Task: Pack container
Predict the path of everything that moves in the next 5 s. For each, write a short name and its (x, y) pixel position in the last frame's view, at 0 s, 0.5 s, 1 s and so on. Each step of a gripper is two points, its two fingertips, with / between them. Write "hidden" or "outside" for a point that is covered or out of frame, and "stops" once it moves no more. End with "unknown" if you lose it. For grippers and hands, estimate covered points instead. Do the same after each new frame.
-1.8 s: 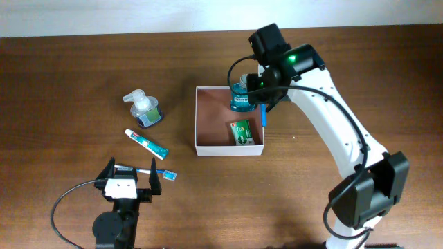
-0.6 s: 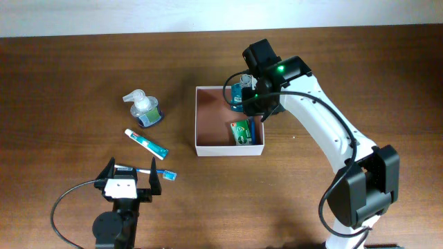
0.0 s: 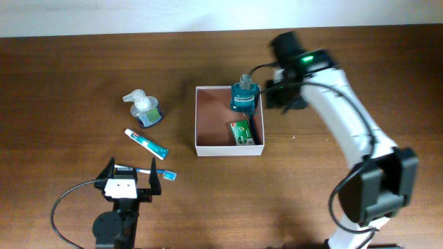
robot's left gripper: (116, 158)/(153, 159) (116, 158)/(153, 159) (116, 158)/(153, 159) (99, 152)/(141, 150) (60, 126)/(118, 122) outside/(133, 17) outside/(159, 18) (105, 60)/(143, 62) (110, 97)/(139, 77) (132, 103)/(161, 85) (136, 102)/(154, 89)
robot's right gripper: (274, 101)/(292, 102) (373, 95)/(405, 115) (381, 94)/(411, 115) stops

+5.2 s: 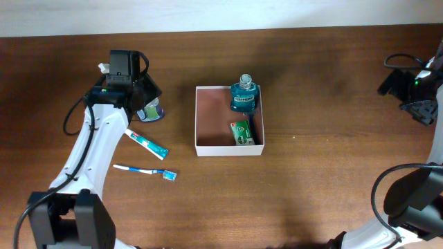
clear soap pump bottle: (146, 106) (146, 105) (146, 104) (146, 102) (147, 88) (170, 74) (210, 82) (208, 90) (207, 97) (206, 101) (206, 101)
robot's left gripper: (137, 99)/(152, 87) (127, 98)/(148, 87) (132, 93)/(144, 87) (133, 90)/(144, 86) (130, 80)/(141, 75) (149, 50)/(159, 46) (201, 60)/(212, 61) (204, 75)/(215, 76) (206, 83)/(217, 84) (206, 85)/(216, 88) (195, 74)/(221, 81)

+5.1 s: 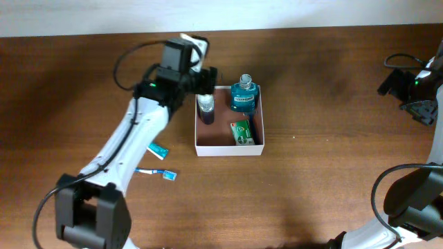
teal toothpaste tube: (147, 144) (147, 144) (147, 144) (147, 144) (147, 145) (150, 123) (177, 73) (227, 97) (236, 113) stops
robot's left gripper: (188, 67)/(215, 73) (100, 103)/(130, 85) (127, 139)/(151, 119) (135, 147)/(153, 131) (141, 142)/(146, 137) (147, 115)/(150, 112) (180, 65)/(183, 65) (232, 85)/(238, 92) (197, 51)/(209, 59) (134, 41)/(149, 40) (113, 24)/(144, 26)

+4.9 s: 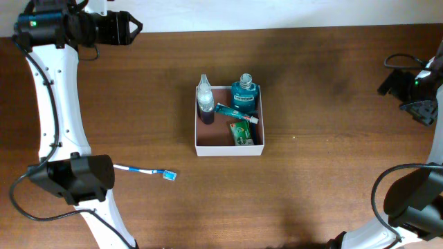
blue and white toothbrush: (145, 172) (145, 172) (145, 172) (145, 172) (144, 175) (142, 176) (144, 161) (155, 96) (201, 88) (228, 120) (228, 136)
robot's left gripper: (121, 25)/(142, 27) (108, 17)/(140, 18) (65, 86)/(102, 59) (121, 166)/(144, 134) (147, 183)/(157, 162) (144, 183)/(147, 173) (141, 174)/(142, 172) (141, 78)/(143, 78) (200, 90)/(202, 91) (225, 112)/(230, 118) (192, 78)/(221, 106)

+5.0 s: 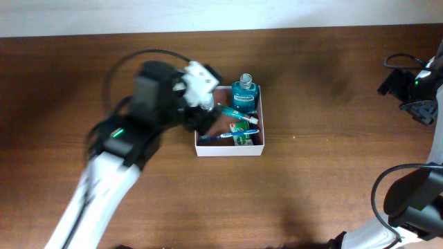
robot's left gripper: (192, 78)/(221, 106) (87, 109)/(143, 132) (109, 149)/(154, 175) (102, 116)/(153, 142) (94, 130)/(145, 138) (102, 141)/(149, 146) (105, 147)/(148, 150) (111, 152)/(151, 155) (120, 155)/(158, 160) stops

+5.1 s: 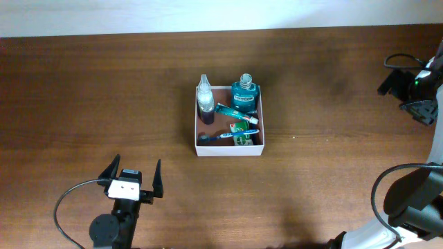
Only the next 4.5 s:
robot's right gripper: (380, 93)/(410, 114) (380, 93)/(410, 114) (386, 91)/(420, 111) (424, 115)/outside (408, 211)/outside (364, 149)/(410, 158) (332, 140)/(371, 141) (323, 143)/(360, 142) (313, 151)/(348, 150) (313, 151)/(348, 150)

